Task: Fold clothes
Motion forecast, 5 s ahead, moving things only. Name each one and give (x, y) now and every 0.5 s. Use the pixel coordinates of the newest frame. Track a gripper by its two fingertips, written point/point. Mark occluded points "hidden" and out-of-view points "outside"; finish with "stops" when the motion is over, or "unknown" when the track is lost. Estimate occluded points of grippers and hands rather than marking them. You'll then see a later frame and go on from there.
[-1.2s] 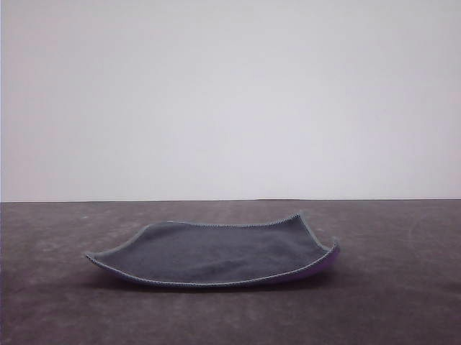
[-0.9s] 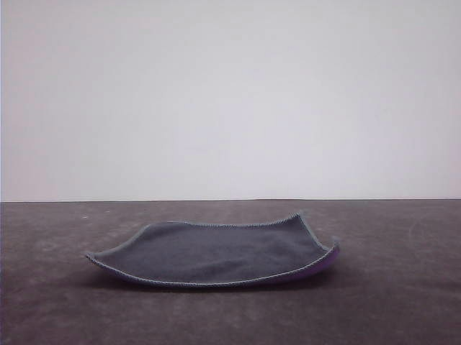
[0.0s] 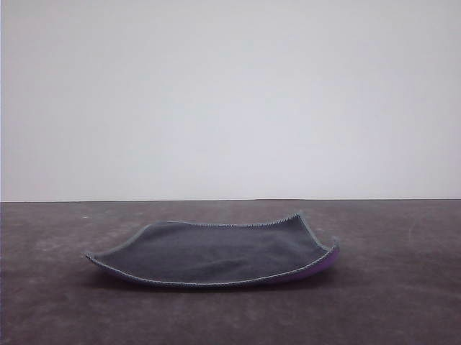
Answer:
purple and grey cloth: (215, 254) (215, 254) (215, 254) (215, 254) (215, 254) (215, 254) (215, 254) (215, 253) (218, 251) (219, 250) (220, 245)
robot's left gripper: outside outside/(9, 57) outside/(27, 78) (77, 156)/(107, 134) (121, 199)/(147, 180) (152, 227)/(174, 210) (160, 228)/(181, 209) (163, 226)/(178, 213) (167, 221)/(167, 220) (161, 218)/(162, 217) (170, 197)/(170, 197)
robot's right gripper: outside (442, 49)/outside (435, 81)/outside (353, 140)/(379, 166) (322, 184)/(345, 207) (313, 188)/(333, 207) (300, 209)/(317, 230) (286, 218)/(295, 229) (289, 226)/(289, 226) (289, 212)/(289, 212) (291, 191)/(291, 191)

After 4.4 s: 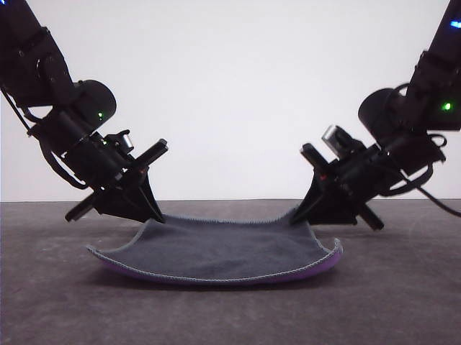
purple and grey cloth: (219, 251) (220, 245) (221, 240) (219, 242) (212, 257) (214, 259) (214, 259) (214, 259) (212, 259) (203, 258) (182, 249)
robot's left gripper: (163, 224)/(164, 223) (168, 193)/(169, 192) (160, 193)/(160, 193) (135, 208)/(137, 207) (98, 224)/(126, 207) (21, 195)/(52, 176) outside/(20, 103) stops
robot's right gripper: (289, 224)/(289, 224) (289, 194)/(289, 194) (303, 191)/(303, 191) (308, 195)/(308, 195) (328, 169)/(343, 185) (360, 147)/(378, 167) (356, 186)/(381, 207) (328, 240)/(354, 265) (316, 255)/(327, 267) (310, 248)/(311, 248) (209, 175)/(209, 175)

